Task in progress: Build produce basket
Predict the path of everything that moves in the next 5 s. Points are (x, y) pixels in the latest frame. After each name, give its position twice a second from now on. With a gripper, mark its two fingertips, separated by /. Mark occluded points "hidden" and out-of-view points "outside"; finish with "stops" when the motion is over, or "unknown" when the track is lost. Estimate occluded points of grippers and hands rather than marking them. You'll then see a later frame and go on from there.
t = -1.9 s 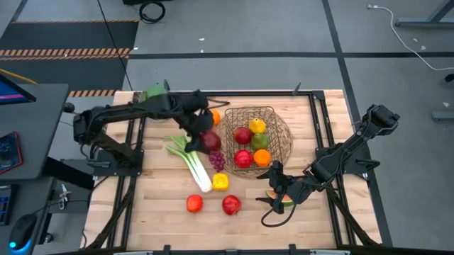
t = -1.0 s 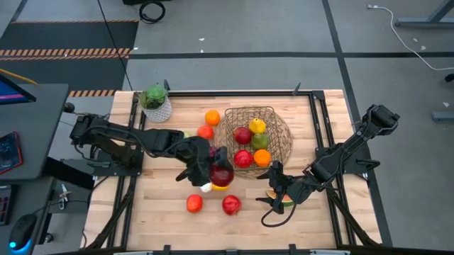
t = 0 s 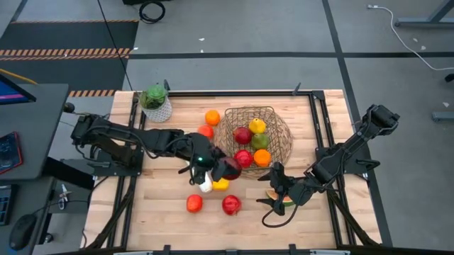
dark red fruit: (229, 169) (230, 177) (237, 154) (233, 134) (232, 142) (233, 147) (231, 147) (233, 146) (234, 142) stops
robot's left gripper: (239, 174)/(233, 164) (239, 185)/(235, 170) (247, 145)/(238, 158) (233, 129)/(239, 144) (233, 143)/(243, 148) (232, 152)/(244, 147) (233, 155)/(243, 142) (232, 151)/(244, 144) (233, 143)/(243, 148) (239, 132)/(244, 147) (240, 135)/(243, 151)
robot's right gripper: (257, 199)/(258, 180) (257, 200)/(258, 181) (258, 200)/(259, 181) (258, 200)/(259, 181) (258, 201)/(259, 181) (258, 200)/(259, 181) (258, 200)/(259, 181) (254, 191)/(258, 172) (245, 180)/(252, 162) (251, 165)/(259, 148) (250, 161)/(260, 144)

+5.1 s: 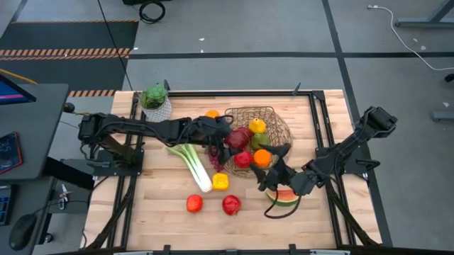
dark red fruit: (236, 140) (227, 135) (228, 137) (228, 135) (228, 138) stops
robot's left gripper: (239, 135)/(243, 151) (236, 132)/(234, 147) (236, 134)/(234, 147) (236, 133)/(236, 145) (236, 135)/(236, 148) (235, 138)/(236, 150) stops
robot's right gripper: (248, 163)/(258, 145) (244, 159)/(255, 141) (240, 157)/(250, 138) (238, 154)/(246, 137) (238, 156)/(244, 142) (236, 161)/(242, 145) (233, 155)/(238, 140) (229, 151)/(234, 137) stops

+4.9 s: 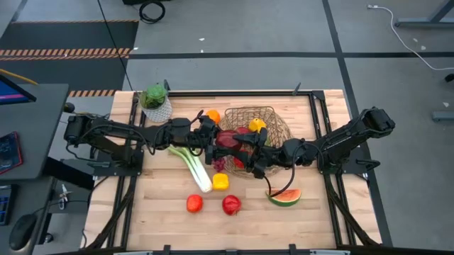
dark red fruit: (228, 140) (228, 140) (228, 140) (229, 139) (238, 130) (251, 123) (236, 140) (228, 145) (230, 140) (238, 138) (256, 145)
robot's left gripper: (236, 140)/(236, 152) (236, 139)/(236, 151) (236, 138)/(236, 152) (236, 137)/(236, 153) (234, 134)/(235, 149) (227, 133)/(228, 150) (219, 118)/(221, 138) (212, 118)/(214, 137) stops
robot's right gripper: (229, 149)/(233, 135) (229, 149)/(233, 135) (229, 149)/(233, 135) (230, 147)/(234, 133) (237, 138)/(244, 125) (247, 133)/(259, 119) (234, 150)/(243, 131) (228, 158)/(231, 138) (228, 144)/(233, 132) (237, 135)/(246, 133) (252, 147)/(260, 140)

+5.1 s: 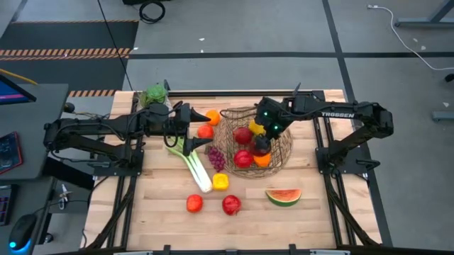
dark red fruit: (260, 147) (258, 147) (259, 149) (259, 152) (258, 155) stops
robot's left gripper: (211, 120)/(213, 139) (211, 120)/(213, 139) (211, 120)/(213, 139) (211, 121)/(212, 140) (208, 127)/(211, 145) (210, 131)/(212, 150) (213, 157)/(209, 176) (205, 176)/(197, 196) (200, 200)/(183, 208) (194, 207)/(176, 206) (203, 207)/(185, 210)
robot's right gripper: (255, 149)/(263, 140) (253, 148)/(260, 138) (254, 151)/(262, 141) (253, 159)/(257, 148) (258, 182)/(256, 166) (265, 198)/(262, 179) (266, 205)/(263, 185) (262, 202)/(261, 182) (251, 203)/(252, 182) (241, 205)/(244, 183) (237, 206)/(240, 184)

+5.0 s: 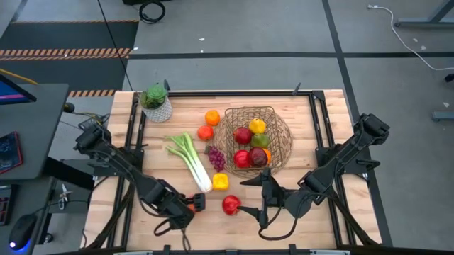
orange-red tomato: (194, 203) hidden hidden hidden hidden hidden hidden hidden hidden (228, 145) (238, 147)
robot's left gripper: (203, 207)/(185, 210) (207, 208)/(188, 212) (205, 205)/(185, 206) (205, 203)/(186, 205) (204, 202)/(188, 205) (203, 196)/(191, 204) (214, 192)/(207, 207) (226, 172)/(222, 189) (234, 144)/(232, 163) (228, 135)/(231, 155) (237, 137)/(241, 154)
robot's right gripper: (237, 206)/(240, 184) (239, 209)/(241, 186) (237, 207)/(239, 183) (236, 207)/(239, 183) (236, 207)/(238, 183) (241, 200)/(243, 175) (249, 208)/(250, 182) (268, 195)/(279, 172) (271, 187)/(280, 163) (277, 156)/(283, 132) (280, 147)/(286, 128)

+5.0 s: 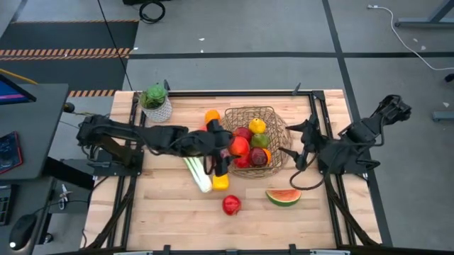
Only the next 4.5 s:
orange-red tomato: (238, 147) (244, 135) (245, 141) (250, 152) (249, 148) (250, 144) (252, 142) stops
robot's left gripper: (237, 137)/(241, 154) (246, 128)/(244, 144) (248, 133)/(242, 150) (255, 145)/(248, 162) (254, 139)/(245, 151) (255, 142)/(246, 145) (258, 141)/(253, 139) (258, 140)/(253, 140) (258, 132)/(251, 149) (257, 132)/(252, 150)
robot's right gripper: (280, 147)/(286, 128) (286, 136)/(292, 119) (279, 147)/(283, 130) (280, 147)/(284, 131) (280, 141)/(285, 124) stops

